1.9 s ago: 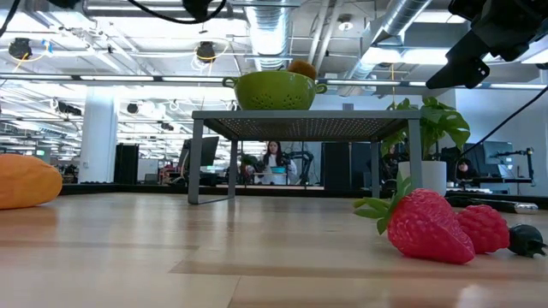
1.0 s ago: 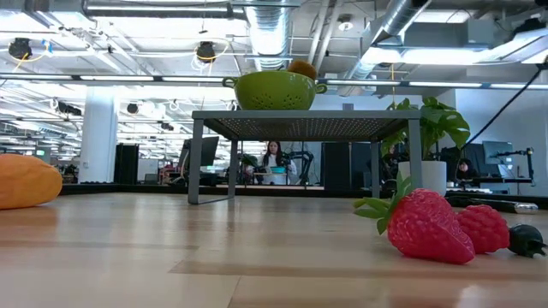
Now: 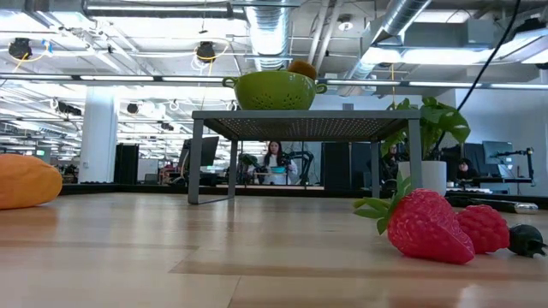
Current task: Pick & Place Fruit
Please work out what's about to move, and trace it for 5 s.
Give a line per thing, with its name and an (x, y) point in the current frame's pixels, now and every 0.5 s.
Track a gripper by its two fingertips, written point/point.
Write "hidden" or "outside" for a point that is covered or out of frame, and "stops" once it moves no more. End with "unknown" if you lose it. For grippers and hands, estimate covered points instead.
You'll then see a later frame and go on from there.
red strawberry: (424, 224) (424, 224) (424, 224) (424, 224) (420, 223) (415, 221) (410, 220) (412, 221) (410, 221) (409, 221) (341, 168)
robot's right gripper: outside outside/(372, 55) (424, 93)/(400, 132) (409, 156)/(390, 176) (413, 223)/(390, 216) (408, 233)/(392, 223) (404, 234)/(396, 230) (404, 235)/(396, 230) (404, 235)/(395, 230) (403, 235)/(394, 230) (349, 184)/(343, 186)

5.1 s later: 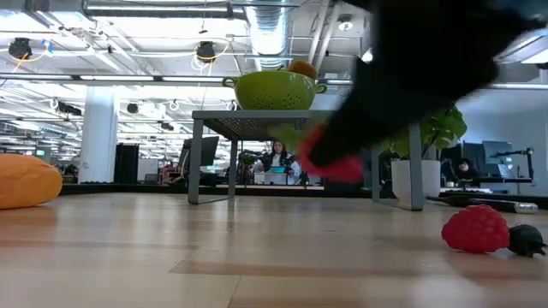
red strawberry: (324, 155) (292, 86) (260, 18) (261, 44) (267, 75) stops
robot's right gripper: (326, 165)/(323, 167) (266, 49)/(267, 54) (258, 28)/(261, 28) (255, 50)/(260, 51) (255, 54)/(261, 56) (280, 54)/(283, 57) (341, 17)/(339, 24) outside outside (469, 55)/(434, 77) (473, 184)/(442, 182)

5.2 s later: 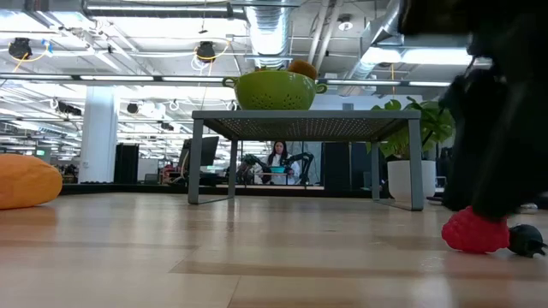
red raspberry: (477, 228) (471, 227) (466, 226) (458, 225) (387, 150) (315, 65) (279, 24) (283, 44) hidden hidden hidden
robot's right gripper: (478, 213)/(448, 207) (463, 248)/(444, 236) (456, 245)/(444, 238) (454, 245)/(442, 238) (387, 179)/(380, 179) (302, 35)/(301, 44) (268, 25)/(272, 29) (273, 48)/(278, 51) (275, 50)/(279, 54) (272, 48)/(280, 54) (269, 6)/(273, 15)

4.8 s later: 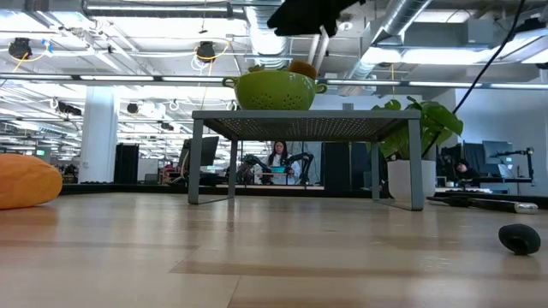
dark blueberry: (519, 239) (519, 239) (519, 239) (519, 239) (519, 239) (519, 239) (519, 239) (518, 239) (514, 238) (502, 228) (385, 118)
robot's right gripper: (269, 25)/(275, 32) outside outside outside (479, 46)/(449, 75) (534, 235)/(495, 227) (529, 259)/(499, 248) (521, 257)/(501, 250) (514, 256)/(499, 250) (493, 245)/(480, 240) (370, 109)/(365, 113)

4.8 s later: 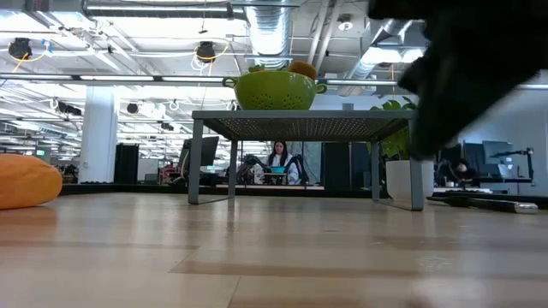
dark blueberry: (422, 149) (329, 72) (277, 44) (272, 56) hidden hidden hidden hidden hidden hidden hidden
robot's right gripper: (420, 163)/(413, 164) (314, 58)/(313, 64) (265, 40)/(267, 43) (268, 59)/(271, 62) (270, 62)/(273, 65) (267, 36)/(274, 43) (317, 9)/(320, 18) (388, 44)/(385, 54) (461, 57)/(452, 67) (497, 10)/(477, 40) outside

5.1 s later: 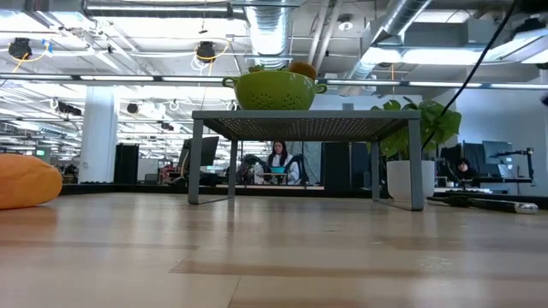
robot's right gripper: outside outside outside outside (545, 180)/(530, 181) (339, 59)/(339, 65) (281, 5)/(283, 10) (273, 46)/(276, 48) (271, 64)/(274, 66) (269, 62)/(274, 66) outside

